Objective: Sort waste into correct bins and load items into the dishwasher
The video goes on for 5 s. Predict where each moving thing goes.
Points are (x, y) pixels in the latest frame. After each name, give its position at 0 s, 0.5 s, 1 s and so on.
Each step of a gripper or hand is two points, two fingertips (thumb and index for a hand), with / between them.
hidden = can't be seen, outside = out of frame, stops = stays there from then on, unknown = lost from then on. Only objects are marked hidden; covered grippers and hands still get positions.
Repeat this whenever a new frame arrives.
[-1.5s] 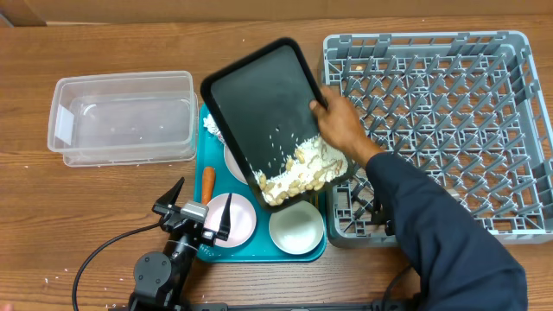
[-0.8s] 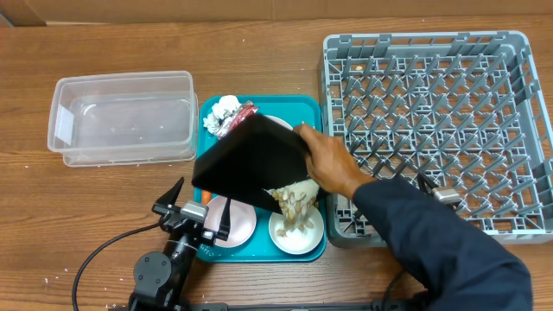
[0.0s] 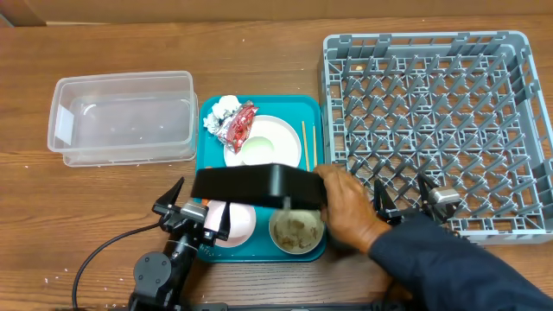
black tray: (258, 187) (161, 208) (64, 229) (81, 210) (98, 198) stops
hand on the left: outside outside (29, 276)/(17, 273) (69, 289)/(37, 274) outside outside outside outside outside outside outside
hand on the right: (322, 207)/(316, 170) (303, 208)/(301, 165) (285, 209)/(286, 160) (345, 183)/(360, 128) outside outside outside outside outside outside outside

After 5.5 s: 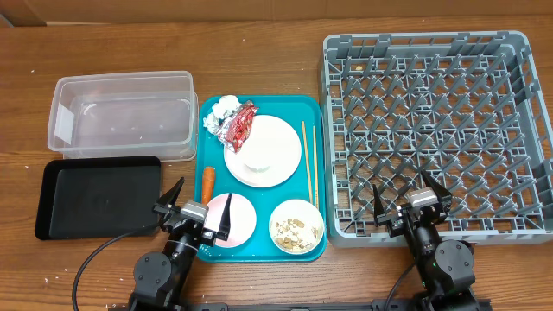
white cup: (257, 154) (257, 154) (257, 154) (257, 154) (257, 154) (257, 154) (257, 154) (257, 154) (257, 154) (274, 146) (301, 134)
robot's left gripper: (184, 179)/(228, 194) (184, 179)/(229, 194) (184, 179)/(229, 194) (184, 179)/(228, 194) (184, 179)/(229, 194) (195, 177)/(239, 199) (182, 166)/(232, 194) (214, 133)/(257, 154) (223, 152)/(256, 153) (249, 159)/(255, 159) (276, 122)/(277, 122)
robot's right gripper: (375, 187)/(421, 172) (375, 187)/(421, 172) (375, 187)/(421, 172) (375, 187)/(421, 172) (375, 187)/(421, 172) (369, 189)/(413, 171) (367, 195)/(409, 166) (356, 161)/(398, 146) (350, 163)/(390, 150) (348, 165)/(387, 154) (341, 156)/(375, 145)

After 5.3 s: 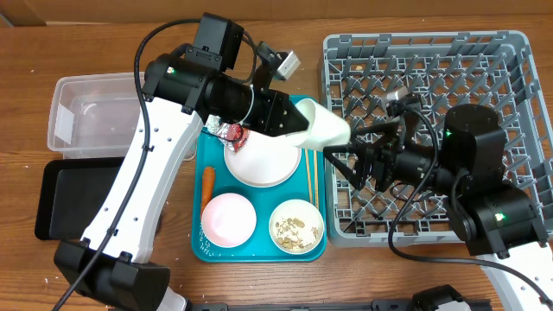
white cup: (318, 126) (311, 126) (329, 143) (353, 141) (366, 141) (373, 144) (365, 146) (354, 149) hidden hidden (268, 151)
robot's left gripper: (308, 124)/(308, 124) (311, 123)/(320, 126) (288, 110)/(311, 115) (293, 110)/(311, 114) (302, 106)/(340, 125) (295, 111)/(335, 126) (263, 121)/(307, 134) (247, 119)/(288, 126) (198, 111)/(243, 110) (190, 128)/(236, 127) (188, 128)/(237, 128)
robot's right gripper: (326, 158)/(348, 139) (326, 160)/(335, 144) (354, 161)/(368, 149) (356, 161)/(375, 149) (412, 150)/(443, 165) (394, 135)/(426, 137) (363, 151)/(377, 150) (361, 153)/(361, 153) (282, 178)/(283, 178) (264, 162)/(272, 160) (262, 166)/(282, 158)

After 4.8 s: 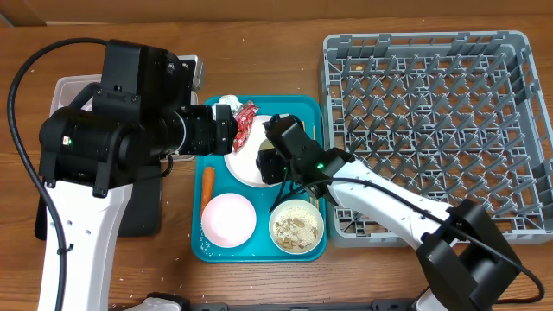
white cup: (270, 152) (266, 150) (262, 148) (265, 147) (280, 146) (295, 144) (297, 142) (297, 140) (300, 144) (307, 152) (305, 154)
robot's left gripper: (189, 128)/(236, 127) (186, 129)/(234, 129) (230, 150)/(269, 154) (240, 157)/(264, 159) (252, 164)/(252, 164) (291, 144)/(291, 144) (311, 146)/(311, 146) (302, 150)/(302, 150) (297, 144)/(297, 144) (302, 154)/(302, 154) (301, 154)/(301, 154)
robot's right gripper: (260, 164)/(277, 159) (291, 145)/(321, 138) (373, 143)/(411, 147) (372, 147)/(412, 153) (371, 147)/(412, 153) (323, 149)/(354, 143) (304, 181)/(320, 155) (321, 190)/(332, 148) (316, 197)/(325, 151) (310, 182)/(319, 136) (310, 185)/(314, 146)

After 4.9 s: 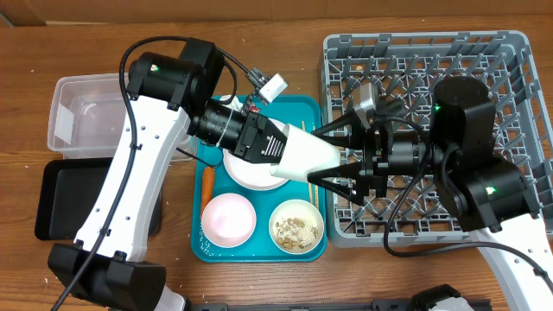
white cup: (305, 155) (306, 149) (334, 131) (447, 150) (445, 170) (443, 186) stops
large white plate: (261, 155) (261, 155) (261, 155) (261, 155) (261, 155) (261, 155) (261, 155) (263, 154) (272, 150) stops
robot's left gripper: (301, 155)/(301, 155) (302, 151)/(302, 152) (275, 135)/(286, 136) (258, 136)/(272, 136) (254, 139)/(268, 140) (226, 127)/(255, 128) (214, 150)/(249, 149) (220, 139)/(253, 138) (229, 150)/(242, 150) (229, 147)/(229, 147) (153, 147)/(153, 147)
robot's right gripper: (312, 185)/(313, 143) (309, 178)/(314, 150) (334, 158)/(350, 139) (441, 167)/(467, 183) (433, 175)/(469, 197) (445, 123)/(491, 145) (425, 134)/(469, 153) stops

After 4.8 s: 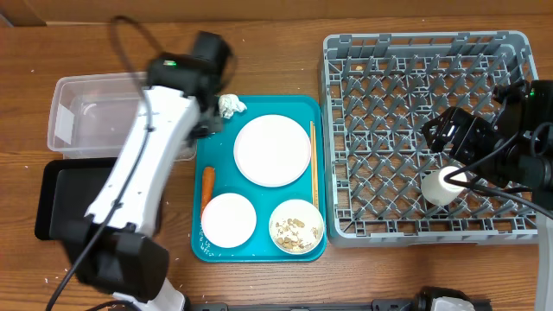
crumpled white napkin: (222, 112) (222, 112) (222, 112) (222, 112) (226, 120) (168, 137) (141, 158) (154, 175) stops
robot's left gripper: (190, 132)/(190, 132) (139, 162)/(159, 153) (195, 102)/(238, 96) (217, 103)/(249, 103) (231, 112)/(231, 112) (179, 101)/(179, 101) (130, 147)/(144, 141) (161, 145)/(214, 142) (237, 185)/(280, 198) (256, 218)/(283, 230) (271, 211)/(286, 218)

